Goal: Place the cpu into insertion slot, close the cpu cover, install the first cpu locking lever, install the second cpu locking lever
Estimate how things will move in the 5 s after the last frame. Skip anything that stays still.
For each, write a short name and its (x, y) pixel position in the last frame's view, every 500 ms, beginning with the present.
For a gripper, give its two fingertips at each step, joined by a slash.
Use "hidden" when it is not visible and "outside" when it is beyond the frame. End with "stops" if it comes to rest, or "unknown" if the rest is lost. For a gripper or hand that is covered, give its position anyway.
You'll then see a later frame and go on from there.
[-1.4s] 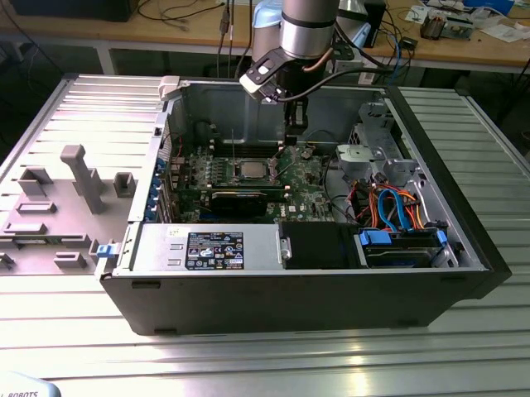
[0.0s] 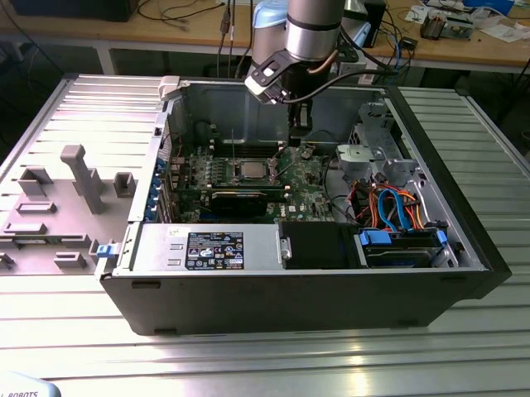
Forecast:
gripper: (293, 144)/(293, 144) (293, 145)/(293, 144) (293, 145)/(293, 144) (295, 145)/(295, 144) (300, 145)/(300, 145) (302, 147)/(302, 147) (304, 149)/(304, 149) (303, 153)/(303, 153) stops

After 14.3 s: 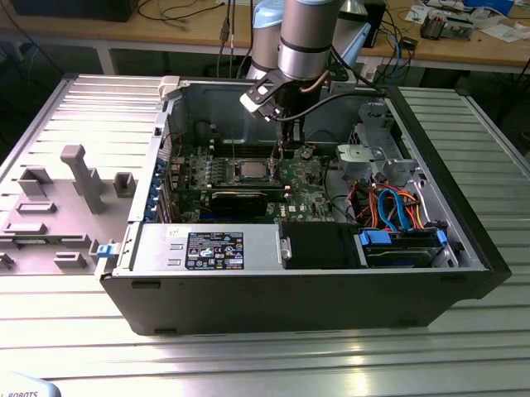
metal CPU socket cover: (276, 156) (276, 156) (275, 156) (275, 156) (274, 156) (273, 156) (272, 156) (266, 157) (261, 161) (255, 167) (255, 167)

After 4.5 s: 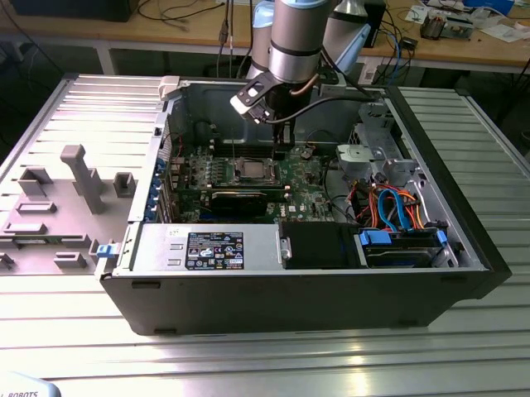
gripper: (278, 158)/(278, 158) (278, 158)/(278, 158) (278, 158)/(278, 158) (271, 160)/(271, 159) (264, 161)/(264, 161) (259, 162)/(259, 162) (250, 163)/(250, 163) (245, 165)/(245, 165) (243, 167)/(243, 167) stops

